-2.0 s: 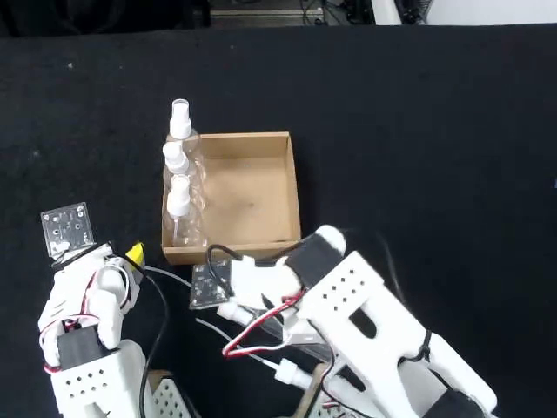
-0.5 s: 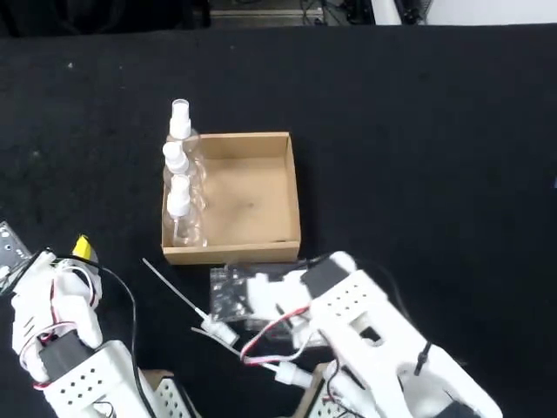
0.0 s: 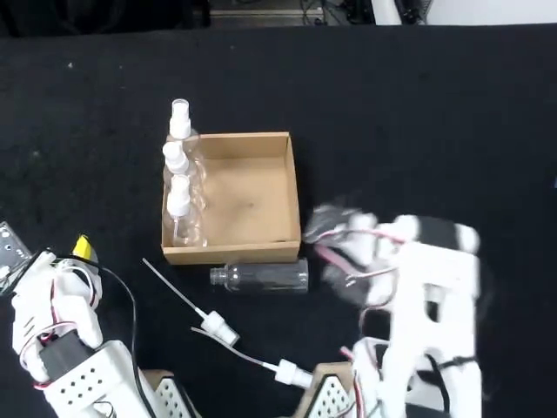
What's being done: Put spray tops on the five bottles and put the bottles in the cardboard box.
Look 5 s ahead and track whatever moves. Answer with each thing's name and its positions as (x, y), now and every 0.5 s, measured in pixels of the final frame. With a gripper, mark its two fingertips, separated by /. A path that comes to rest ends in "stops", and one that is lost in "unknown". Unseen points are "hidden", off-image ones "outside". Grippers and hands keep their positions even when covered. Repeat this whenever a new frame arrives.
clear plastic bottle: (355, 289) (456, 272) (460, 277) (457, 276) (461, 273) (491, 269) (507, 273) (541, 285) (550, 282) hidden hidden
left gripper: (73, 240)/(83, 235) (73, 240)/(83, 235) (73, 240)/(83, 235) (73, 240)/(83, 235) (73, 240)/(83, 235) (30, 199)/(80, 192) (172, 171)/(215, 200) (284, 329)/(279, 368) (291, 355)/(285, 390) (293, 363)/(288, 396) (293, 341)/(289, 371)
right gripper: (341, 300)/(363, 275) (441, 275)/(471, 259) (446, 281)/(476, 265) (444, 282)/(473, 264) (446, 277)/(476, 259) (475, 264)/(509, 258) (490, 266)/(524, 261) (525, 279)/(555, 279) (535, 277)/(555, 280) outside outside

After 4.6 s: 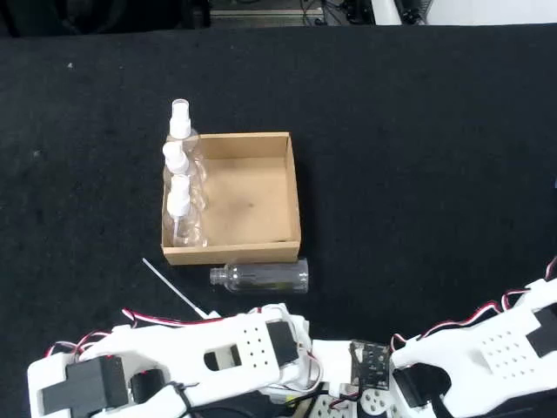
clear plastic bottle: hidden hidden hidden hidden (463, 198) (355, 167) (322, 180) (302, 197) (293, 204) stops
white spray top with tube: hidden hidden hidden hidden (227, 119) (211, 76) (251, 96) (262, 101) (276, 102) (284, 131) (288, 165)
left gripper: (293, 364)/(288, 397) (293, 335)/(289, 365) (292, 306)/(291, 332) (282, 244)/(290, 268) (219, 93)/(259, 111) (195, 54)/(240, 63) (237, 73)/(279, 87) (245, 80)/(286, 88) (261, 83)/(298, 89) (261, 84)/(302, 92) (209, 73)/(259, 78)
right gripper: outside outside outside outside (441, 185)/(487, 188) (328, 155)/(380, 149) (293, 166)/(344, 156) (272, 185)/(316, 167) (264, 193)/(305, 171) (263, 193)/(305, 171) (261, 186)/(306, 167)

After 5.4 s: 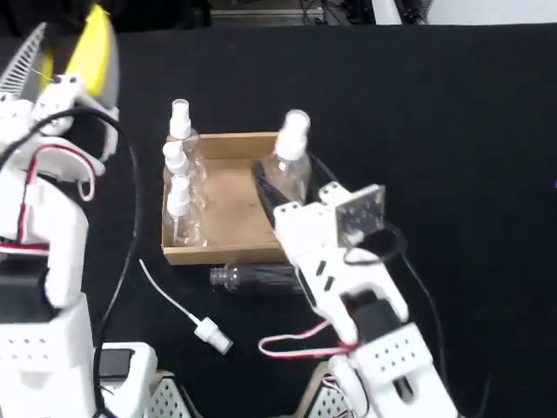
clear plastic bottle: (286, 184) (249, 168) (244, 167) (239, 167) (236, 166) (238, 165) (239, 165) (243, 168) stops
white spray top with tube: (291, 148) (246, 129) (241, 132) (236, 135) (233, 136) (235, 135) (238, 134) (243, 142) stops
left gripper: (45, 23)/(97, 5) (0, 17)/(15, 0) (0, 17)/(12, 0) stops
right gripper: (256, 162)/(306, 152) (221, 153)/(269, 139) (217, 153)/(261, 140) (214, 153)/(254, 140) (212, 152)/(250, 139) (214, 150)/(251, 136) (215, 149)/(253, 133) (218, 149)/(263, 132) (221, 148)/(269, 130) (221, 136)/(272, 116) (225, 104)/(283, 83)

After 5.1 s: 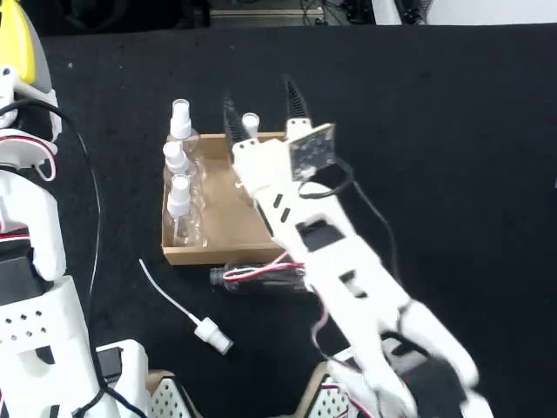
clear plastic bottle: (260, 276) (260, 276) (260, 276) hidden hidden hidden (273, 305) (280, 309) (278, 309) (320, 306) (390, 302)
left gripper: (0, 17)/(8, 0) (0, 17)/(8, 0) (0, 17)/(8, 0) (0, 24)/(5, 3) (0, 35)/(0, 9) stops
right gripper: (227, 96)/(286, 76) (305, 127)/(376, 112) (265, 246)/(297, 209) (256, 301)/(266, 257) (257, 300)/(264, 260) (259, 304)/(268, 267) (267, 320)/(280, 286) (298, 294)/(315, 259) (267, 320)/(287, 286) (309, 319)/(329, 289) (376, 311)/(400, 285)

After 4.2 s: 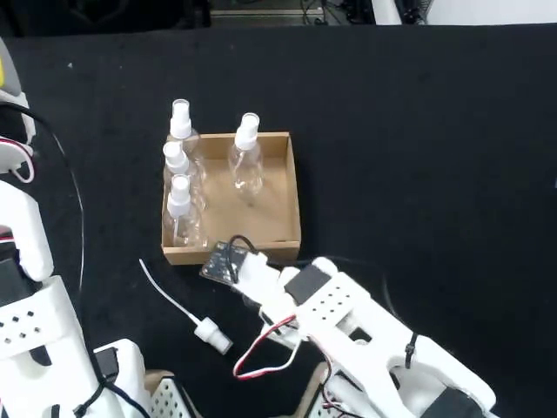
clear plastic bottle: (278, 309) (348, 304) (418, 300) (475, 295) (478, 288) (480, 282) (512, 237) (528, 247) (541, 256) (546, 261) (546, 261)
white spray top with tube: (193, 316) (193, 316) (193, 316) (193, 316) (193, 316) (193, 316) (193, 316) (193, 316) (193, 316) (191, 317) (182, 320)
left gripper: (0, 35)/(0, 9) (0, 35)/(0, 9) (0, 35)/(0, 9) (0, 35)/(0, 9) (0, 35)/(0, 9) (0, 35)/(0, 9) (64, 44)/(112, 34) (160, 204)/(169, 222) (218, 311)/(202, 349) (218, 329)/(200, 370) (214, 334)/(199, 364)
right gripper: (268, 324)/(286, 292) (336, 316)/(358, 288) (404, 308)/(429, 284) (459, 300)/(486, 279) (462, 295)/(489, 273) (466, 290)/(492, 266) (491, 228)/(531, 222) (508, 237)/(547, 235) (523, 246)/(555, 248) (529, 253)/(555, 256) (529, 253)/(555, 256)

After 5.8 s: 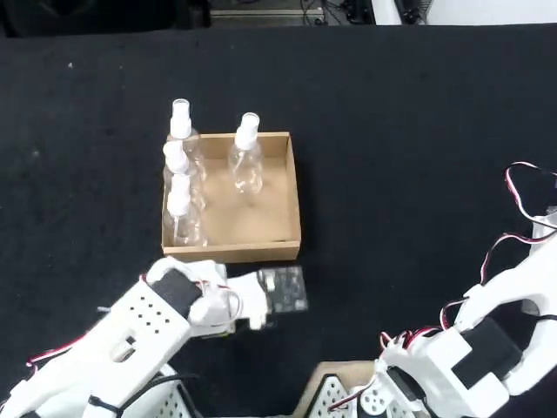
clear plastic bottle: (546, 261) (534, 237) (437, 165) (311, 171) (267, 190) (258, 199) stops
white spray top with tube: (171, 320) hidden (151, 184) (108, 138) (117, 121) (152, 113) (181, 114) (219, 116) (238, 146) (241, 163) (241, 163)
left gripper: (218, 317)/(209, 336) (219, 284)/(213, 305) (150, 155)/(178, 172) (71, 109)/(114, 106) (63, 100)/(107, 85) (95, 92)/(136, 77) (133, 84)/(170, 70) (195, 77)/(232, 78) (227, 101)/(262, 111) (187, 83)/(222, 88) (158, 71)/(192, 72)
right gripper: (529, 253)/(555, 256) (515, 226)/(554, 226) (413, 155)/(463, 153) (284, 157)/(333, 142) (233, 178)/(274, 154) (223, 186)/(262, 163) stops

